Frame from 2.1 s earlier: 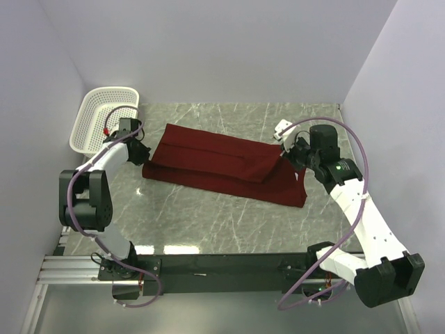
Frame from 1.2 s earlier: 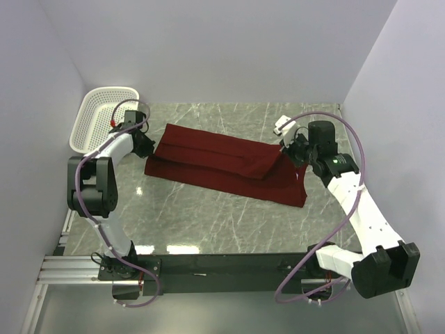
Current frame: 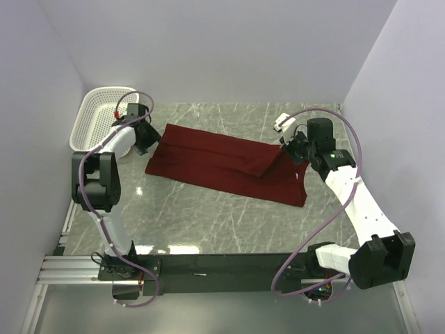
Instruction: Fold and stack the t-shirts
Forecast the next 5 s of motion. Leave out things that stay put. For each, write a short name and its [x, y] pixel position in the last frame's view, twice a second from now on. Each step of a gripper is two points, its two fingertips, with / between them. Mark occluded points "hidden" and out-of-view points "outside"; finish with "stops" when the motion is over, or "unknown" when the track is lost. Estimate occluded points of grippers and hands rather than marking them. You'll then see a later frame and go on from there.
robot's left gripper: [147, 151]/[157, 142] [131, 140]/[147, 129] [125, 163]/[142, 152] [123, 173]/[140, 161] [122, 175]/[140, 163] [124, 177]/[142, 165] stops
robot's right gripper: [286, 150]/[286, 150] [284, 148]/[284, 148] [285, 143]/[285, 143] [284, 142]/[284, 142] [280, 139]/[286, 135] [279, 156]/[286, 150] [266, 170]/[270, 166] [258, 175]/[262, 168] [257, 174]/[261, 168] [260, 170]/[260, 170] [247, 149]/[259, 135]

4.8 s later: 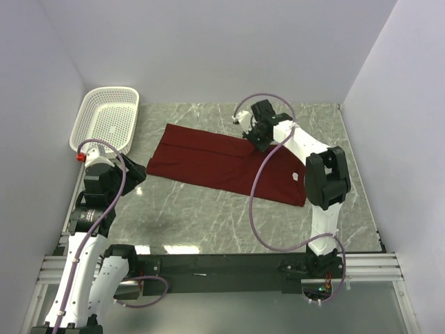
dark red t-shirt: [228, 165] [228, 165] [228, 165] [228, 165] [228, 165] [228, 165] [228, 165] [229, 161] [227, 155] stops
robot's left gripper: [126, 179]/[143, 167] [129, 180]/[146, 169] [149, 186]/[162, 175] [176, 152]/[191, 150] [160, 134]/[179, 130] [156, 135]/[175, 131] [171, 139]/[171, 139] [163, 162]/[164, 162] [165, 172]/[166, 172] [173, 179]/[173, 179] [179, 178]/[179, 178]
robot's right gripper: [258, 149]/[258, 149] [253, 163]/[265, 149] [287, 159]/[301, 155] [281, 169]/[291, 166] [281, 171]/[291, 168] [283, 165]/[289, 164] [276, 165]/[276, 165] [279, 155]/[279, 155] [262, 138]/[262, 138] [258, 135]/[262, 133] [262, 158]/[266, 155]

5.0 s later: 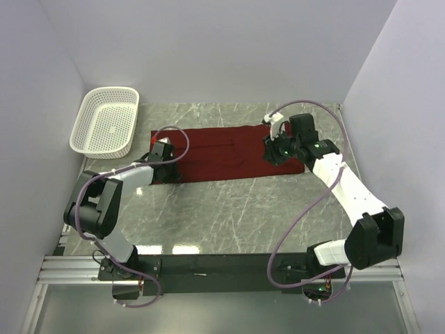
dark red t-shirt: [226, 154] [224, 159] [224, 159] [224, 159] [229, 164] [242, 184] [246, 189] [246, 189] [245, 189] [230, 181] [214, 174]
robot's left gripper: [179, 178]/[179, 178] [202, 207]/[202, 207] [213, 193]/[214, 193] [192, 181]/[192, 181] [212, 188]/[212, 188] [246, 214]/[246, 214] [240, 201]/[245, 201] [243, 158]/[247, 157] [244, 155]/[244, 155] [212, 149]/[212, 149] [194, 147]/[195, 146]
robot's right gripper: [263, 158]/[266, 155] [270, 162]/[274, 159] [269, 168]/[273, 165] [272, 169]/[275, 166] [273, 168]/[277, 166] [274, 168]/[278, 165] [281, 165]/[285, 163] [285, 165]/[289, 163] stops

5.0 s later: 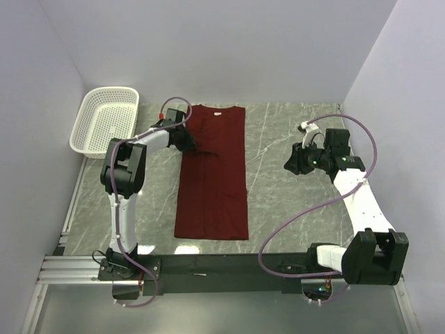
dark red t-shirt: [213, 174] [213, 174] [213, 174] [213, 174] [213, 174] [213, 174] [213, 173] [213, 163] [213, 153] [213, 147] [213, 146]
robot's left gripper: [194, 147]/[195, 146] [165, 124]/[180, 122] [163, 210]/[173, 203] [166, 231]/[174, 222] [172, 238]/[179, 229] [176, 233]/[177, 233] [178, 230]/[178, 230] [183, 204]/[183, 204] [183, 162]/[183, 162] [188, 146]/[188, 146] [188, 144]/[189, 142]
robot's right gripper: [284, 166]/[289, 164] [260, 208]/[262, 190] [245, 241]/[239, 223] [242, 244]/[236, 229] [241, 243]/[236, 229] [240, 241]/[237, 231] [239, 234]/[239, 234] [236, 199]/[236, 199] [237, 165]/[237, 165] [238, 152]/[238, 152] [237, 148]/[240, 144]

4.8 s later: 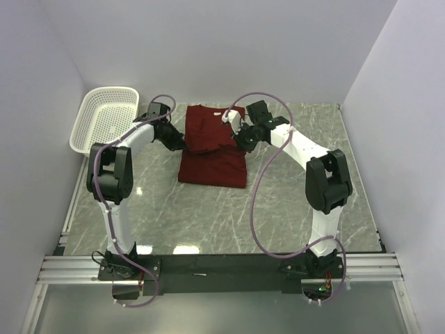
dark red t-shirt: [213, 146] [213, 146] [213, 146] [213, 146] [213, 146] [213, 150] [213, 158] [213, 165] [213, 158] [212, 148] [212, 144]
robot's left gripper: [188, 147]/[188, 147] [183, 140]/[193, 129] [173, 158]/[184, 151] [174, 180]/[185, 174] [178, 183]/[184, 179] [182, 181]/[182, 181] [180, 185]/[180, 185] [179, 203]/[179, 203] [184, 150]/[184, 150] [185, 129]/[185, 129] [184, 128]/[186, 126]
robot's right gripper: [239, 149]/[239, 149] [239, 140]/[249, 132] [245, 175]/[248, 163] [239, 194]/[238, 181] [240, 191]/[240, 179] [240, 185]/[240, 184] [240, 186]/[240, 186] [247, 199]/[247, 199] [240, 144]/[240, 144] [238, 129]/[238, 129] [234, 125]/[242, 117]

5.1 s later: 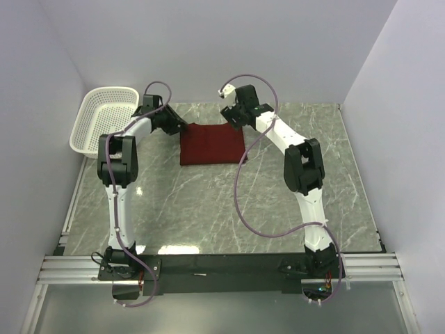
dark red t-shirt: [212, 144] [212, 144] [212, 144] [212, 144] [212, 144] [235, 143] [302, 144] [323, 145] stops
robot's left gripper: [182, 129]/[187, 124] [167, 111]/[176, 103] [164, 147]/[174, 141] [151, 169]/[163, 165] [150, 183]/[161, 177] [149, 186]/[161, 180] [152, 191]/[163, 185] [152, 190]/[164, 184] [133, 172]/[151, 159] [112, 171]/[134, 161] [113, 171]/[136, 162]
robot's right gripper: [234, 124]/[245, 114] [232, 130]/[245, 124] [230, 144]/[243, 145] [232, 147]/[245, 147] [230, 147]/[241, 148] [252, 146]/[252, 146] [334, 148]/[335, 148] [333, 145]/[353, 142] [311, 152]/[334, 148] [341, 154]/[367, 166] [342, 160]/[366, 172]

